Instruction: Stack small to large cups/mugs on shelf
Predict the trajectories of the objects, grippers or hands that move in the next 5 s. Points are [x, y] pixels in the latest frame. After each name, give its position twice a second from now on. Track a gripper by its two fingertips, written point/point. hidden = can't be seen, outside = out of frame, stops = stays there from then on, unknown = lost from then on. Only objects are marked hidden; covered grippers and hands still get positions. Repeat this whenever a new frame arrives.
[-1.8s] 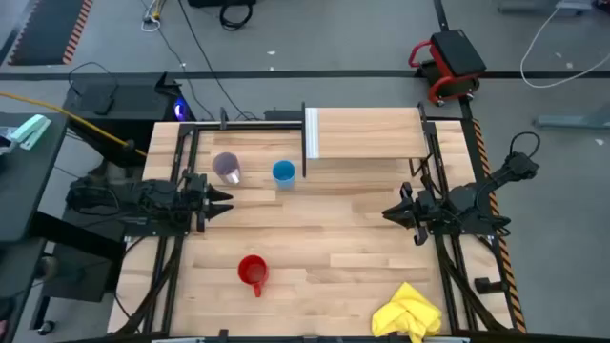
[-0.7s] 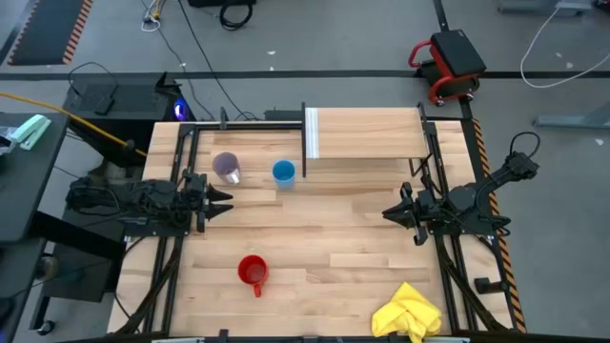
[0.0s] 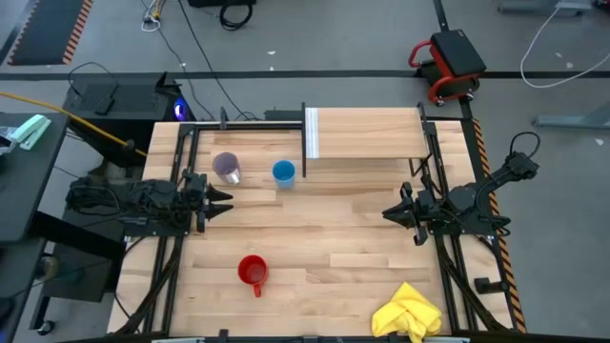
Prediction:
robot's left gripper: [232, 198]/[232, 206] [231, 190]/[229, 197] [215, 168]/[210, 174] [216, 171]/[209, 175] [241, 192]/[239, 197] [226, 231]/[231, 237] [231, 255]/[237, 263] [239, 256]/[246, 264] [241, 254]/[248, 262] [242, 253]/[249, 260] [244, 249]/[251, 257]
robot's right gripper: [383, 215]/[382, 212] [392, 202]/[390, 200] [421, 171]/[418, 170] [426, 161]/[424, 158] [381, 186]/[381, 183] [367, 227]/[368, 223] [345, 250]/[346, 247] [333, 256]/[334, 253] [334, 259]/[335, 255] [334, 260]/[334, 256] [320, 261]/[320, 258]

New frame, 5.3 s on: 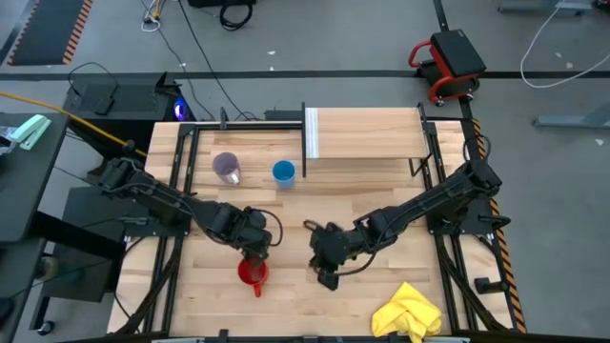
red mug: [253, 272] [253, 272] [253, 272] [253, 272] [253, 272] [253, 272] [253, 272] [256, 272] [259, 272] [262, 272] [274, 258]
robot's left gripper: [248, 240]/[254, 248] [253, 223]/[260, 230] [253, 221]/[260, 227] [243, 220]/[250, 227] [227, 225]/[234, 232] [216, 235]/[224, 242] [208, 240]/[216, 246] [215, 252]/[221, 257] [231, 260]/[237, 265] stops
robot's right gripper: [310, 269]/[310, 266] [291, 279]/[292, 276] [272, 271]/[273, 268] [272, 271]/[273, 268] [264, 269]/[265, 266] [260, 265]/[262, 256] [261, 261]/[264, 253] [263, 263]/[266, 255] [272, 263]/[275, 256] [271, 261]/[272, 258] [278, 249]/[279, 249]

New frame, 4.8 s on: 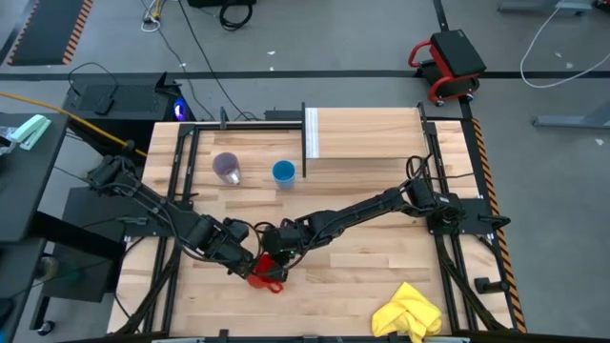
red mug: [264, 272] [288, 237] [312, 201] [330, 156] [336, 127] [328, 132] stops
robot's left gripper: [234, 257]/[240, 261] [235, 253]/[240, 257] [238, 250]/[243, 254] [242, 247]/[246, 250] [245, 242]/[248, 245] [246, 242]/[249, 244] [247, 243]/[250, 245] [247, 243]/[250, 245] [247, 243]/[250, 245] [248, 242]/[250, 244] [250, 235]/[253, 237]
robot's right gripper: [269, 258]/[269, 257] [305, 239]/[305, 238] [320, 202]/[320, 202] [350, 122]/[350, 121] [348, 116]/[348, 116] [336, 123]/[336, 122] [342, 119]/[343, 118] [341, 120]/[344, 118] [339, 119]/[344, 116] [347, 110]/[351, 108] [348, 145]/[352, 140]

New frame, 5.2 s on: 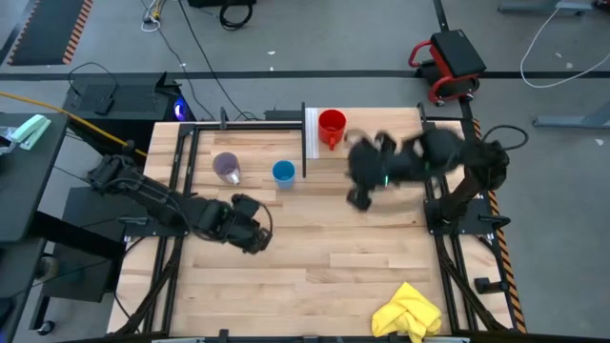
blue cup: [284, 174] [284, 174] [284, 174] [284, 174] [288, 175] [293, 175] [293, 176] [294, 177] [300, 184] [308, 193] [314, 199]
robot's left gripper: [255, 223]/[258, 225] [266, 189]/[268, 190] [263, 159]/[265, 159] [271, 168]/[274, 169] [274, 164]/[278, 166] [282, 158]/[286, 159] [281, 156]/[285, 157] [284, 161]/[289, 162] [290, 170]/[294, 171] [296, 180]/[300, 182] [307, 191]/[310, 193]
robot's right gripper: [347, 176]/[350, 170] [348, 242]/[350, 238] [327, 247]/[329, 244] [323, 233]/[326, 230] [323, 232]/[326, 229] [317, 208]/[319, 206] [316, 204]/[319, 202] [316, 196]/[318, 195] [317, 195]/[319, 194] [320, 206]/[321, 206] [327, 230]/[329, 229]

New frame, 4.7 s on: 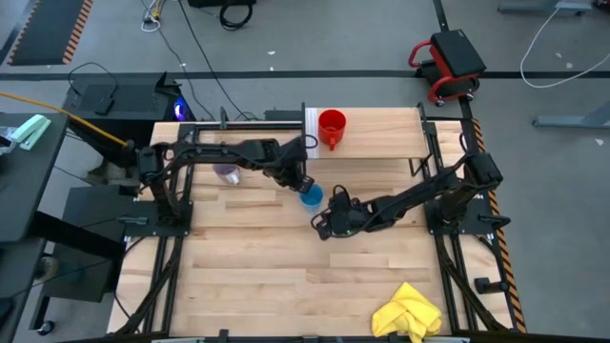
blue cup: [311, 197] [316, 200] [322, 203] [325, 205] [325, 205] [325, 205] [325, 205] [325, 205] [326, 205] [329, 209] [345, 208]
robot's left gripper: [298, 186]/[302, 188] [306, 196]/[310, 198] [305, 199]/[309, 201] [301, 210]/[305, 212] [295, 221]/[298, 224] [295, 223]/[298, 226] [294, 228]/[297, 230] [294, 228]/[297, 231] [294, 230]/[297, 233] [293, 235]/[296, 238] [290, 245]/[292, 248]
robot's right gripper: [321, 217]/[323, 216] [332, 235]/[334, 234] [346, 223]/[347, 222] [351, 192]/[354, 189] [342, 201]/[348, 196] [332, 201]/[337, 196] [332, 199]/[337, 194] [332, 199]/[338, 195] [333, 202]/[339, 197] [332, 203]/[334, 201] [349, 201]/[349, 200]

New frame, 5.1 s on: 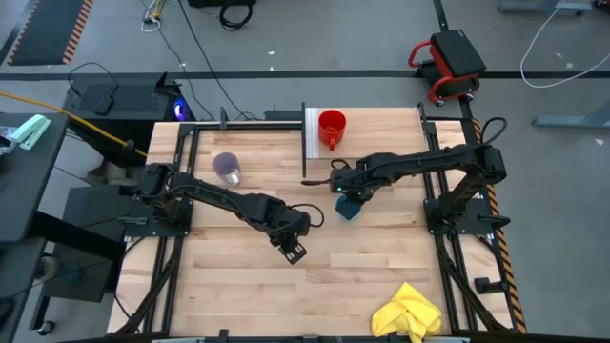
blue cup: [349, 208] [359, 179] [373, 127] [377, 118] [370, 121] [366, 123] stops
robot's right gripper: [354, 199]/[354, 199] [363, 168]/[363, 168] [380, 119]/[380, 119] [386, 111]/[386, 110] [374, 112]/[374, 112] [374, 114]/[374, 114] [373, 117]/[374, 117] [373, 118]/[375, 116] [375, 116]/[380, 113] [388, 114]/[393, 112] [397, 142]/[402, 139]

